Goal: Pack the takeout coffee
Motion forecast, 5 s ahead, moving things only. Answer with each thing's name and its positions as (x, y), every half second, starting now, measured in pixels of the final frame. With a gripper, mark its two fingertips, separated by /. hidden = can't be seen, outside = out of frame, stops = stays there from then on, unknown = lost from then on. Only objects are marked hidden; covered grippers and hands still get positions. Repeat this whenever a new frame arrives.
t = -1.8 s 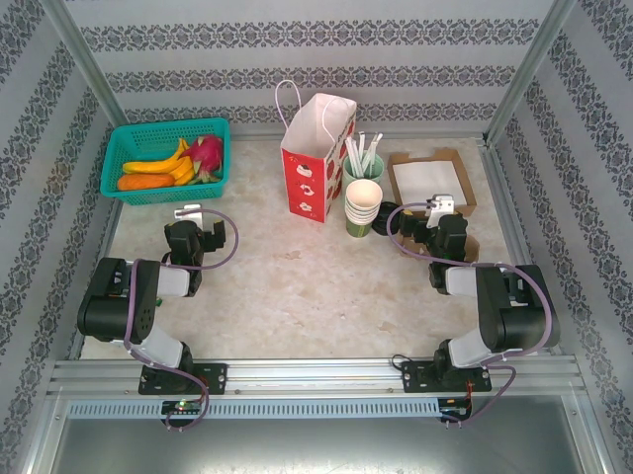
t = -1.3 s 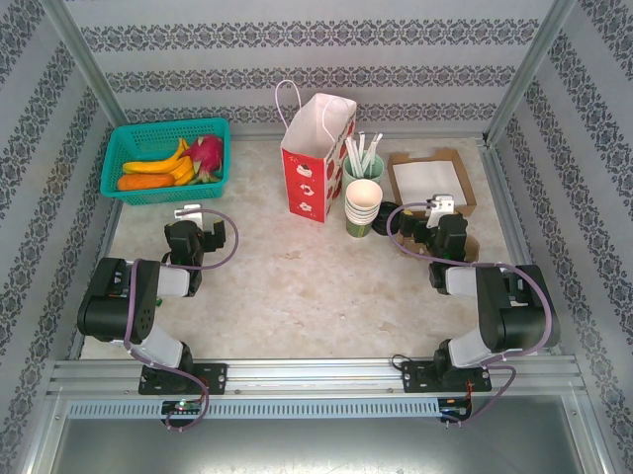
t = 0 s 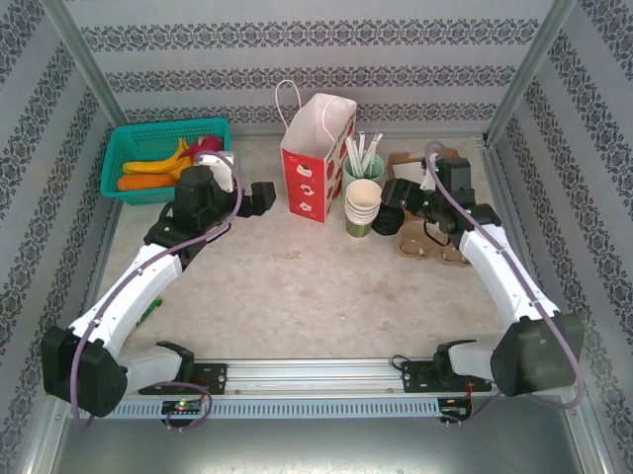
green paper cup: (363, 200) (363, 200) (362, 200) (360, 198) (355, 200) (347, 208) (339, 216) (332, 225) (326, 233) (320, 241) (316, 246)
robot's left gripper: (239, 181)/(272, 185) (246, 188)/(276, 185) (286, 202)/(312, 215) (285, 202)/(311, 215) (281, 200)/(308, 212) (279, 201)/(307, 211) (263, 195)/(296, 198) (236, 223)/(272, 218) (267, 238)/(296, 234) (269, 240)/(299, 235) (263, 242)/(295, 236)
robot's right gripper: (387, 191)/(413, 199) (378, 189)/(396, 191) (376, 190)/(385, 191) (379, 191)/(381, 191) (375, 184)/(375, 184) (382, 171)/(383, 171) (378, 181)/(379, 181) (347, 231)/(348, 231) (335, 240)/(336, 240) (328, 238)/(335, 239) (327, 219)/(346, 221)

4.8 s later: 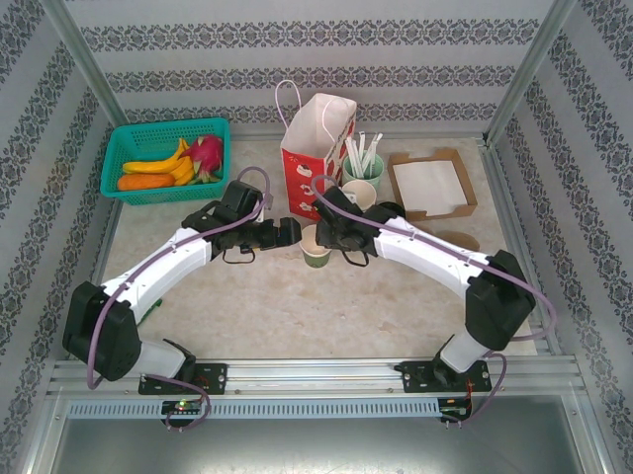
brown cardboard cup carrier: (439, 243) (439, 243) (439, 243) (439, 243) (439, 243) (443, 243) (452, 245) (459, 247) stops
robot's right gripper: (324, 234)/(338, 235) (369, 201)/(390, 208) (381, 211)/(411, 224) (372, 218)/(402, 232) (376, 227)/(406, 240) (390, 236)/(421, 247) (415, 247)/(444, 255) (396, 220)/(414, 227) (398, 219)/(410, 223) (400, 220)/(405, 222) (402, 217)/(407, 219)

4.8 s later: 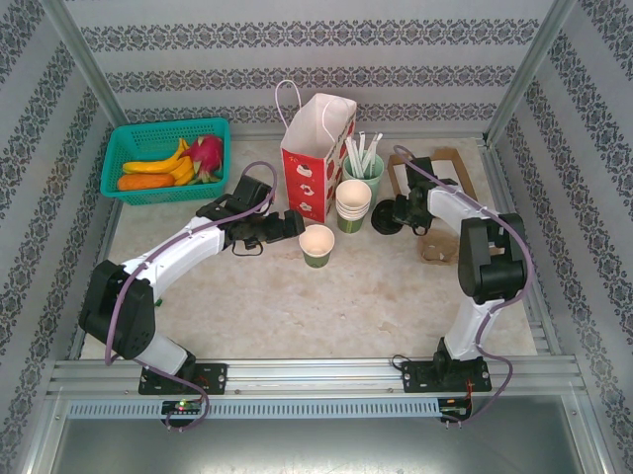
black plastic lid: (388, 215) (389, 215) (390, 213) (391, 207) (378, 193) (350, 171) (343, 170) (335, 170) (336, 165) (340, 146) (345, 136)
robot's left gripper: (269, 238)/(300, 229) (268, 239)/(299, 231) (268, 240)/(299, 231) (270, 238)/(300, 230) (287, 208)/(316, 206) (318, 178)/(339, 180) (323, 171)/(336, 173) (328, 172)/(330, 172) (326, 168)/(326, 168) (327, 143)/(327, 144) (332, 129)/(332, 129)
robot's right gripper: (401, 219)/(406, 220) (403, 217)/(408, 219) (402, 218)/(406, 219) (407, 212)/(410, 213) (400, 193)/(404, 193) (369, 171)/(373, 170) (360, 170)/(364, 170) (357, 170)/(363, 170) (355, 152)/(386, 165) (363, 135)/(366, 167) (362, 129)/(354, 159)

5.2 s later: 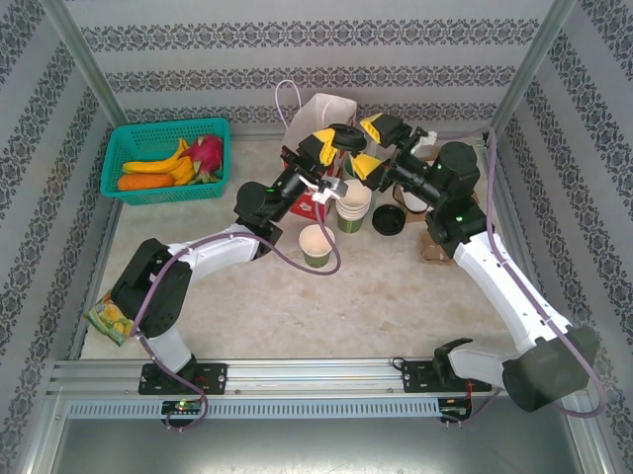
black plastic lid: (346, 137) (345, 137) (344, 136) (342, 135) (346, 137) (363, 150) (346, 157) (338, 152) (333, 153) (329, 154) (325, 155)
robot's left gripper: (333, 134)/(333, 134) (331, 134)/(331, 134) (331, 134)/(331, 134) (325, 130)/(334, 138) (286, 127)/(322, 154) (272, 140)/(309, 154) (299, 169)/(313, 169) (313, 170)/(319, 169) (317, 165)/(321, 164) (316, 165)/(319, 164) (313, 164)/(314, 164)
robot's right gripper: (363, 123)/(353, 153) (360, 123)/(351, 145) (353, 123)/(345, 139) (351, 124)/(347, 131) (355, 124)/(354, 129) (361, 149)/(364, 149) (339, 158)/(343, 156) (333, 153)/(337, 151) (325, 158)/(329, 156) (323, 158)/(327, 156) (317, 159)/(321, 157)

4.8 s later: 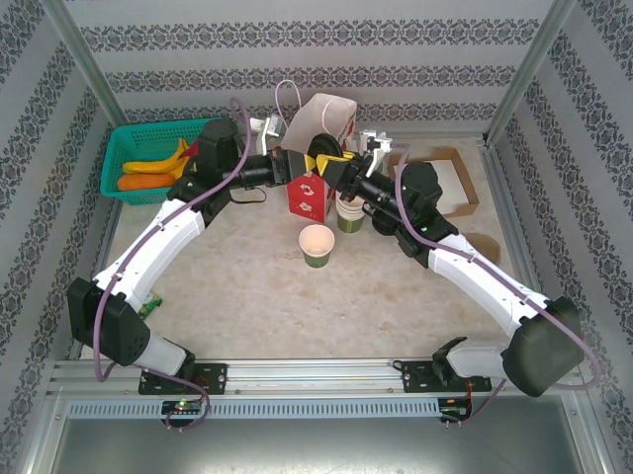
black plastic lid: (325, 154) (323, 157) (315, 187) (307, 217) (303, 235) (307, 235) (309, 238) stops
robot's left gripper: (314, 164)/(315, 164) (312, 166)/(312, 166) (294, 185)/(295, 185) (278, 220)/(278, 220) (291, 239)/(291, 239) (294, 237)/(294, 237) (296, 239)/(296, 239) stops
robot's right gripper: (318, 159)/(321, 157) (315, 163)/(322, 159) (342, 161)/(368, 162) (340, 211)/(365, 224) (323, 224)/(346, 240) (308, 219)/(330, 234) (305, 219)/(327, 235) (303, 220)/(324, 236) (326, 223)/(342, 235) (330, 234)/(337, 239) (326, 241)/(332, 246)

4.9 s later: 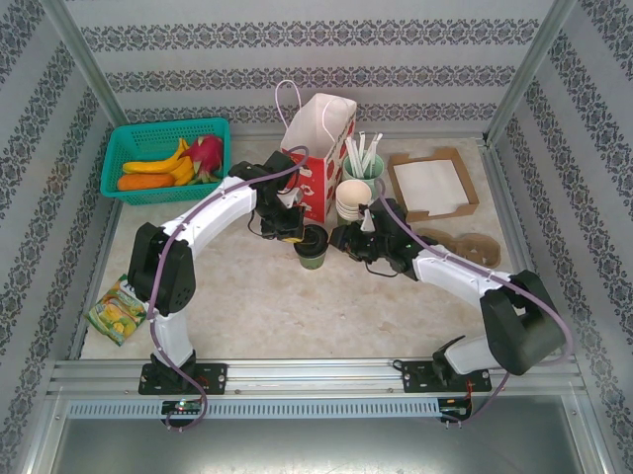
green paper cup: (312, 248) (312, 248) (313, 248) (313, 248) (311, 249) (308, 251) (309, 251) (311, 253) (311, 256) (312, 260) (319, 269)
black plastic lid: (311, 241) (312, 241) (313, 241) (313, 242) (310, 243) (305, 244) (307, 245) (309, 247) (309, 250) (312, 254) (319, 263)
robot's left gripper: (299, 241)/(299, 241) (300, 241)/(300, 241) (300, 242)/(301, 241) (300, 246)/(301, 246) (300, 243)/(300, 243) (292, 242)/(292, 242) (296, 242)/(296, 242) (296, 242)/(296, 242) (296, 241)/(297, 241) (302, 247)/(302, 247) (310, 254)/(310, 255)
robot's right gripper: (328, 240)/(334, 245) (327, 242)/(331, 245) (329, 243)/(333, 246) (330, 244)/(334, 247) (328, 243)/(334, 247) (327, 233)/(337, 239) (327, 239)/(335, 243) (322, 240)/(330, 245) (322, 241)/(331, 247) (327, 251)/(337, 258) (329, 244)/(337, 251)

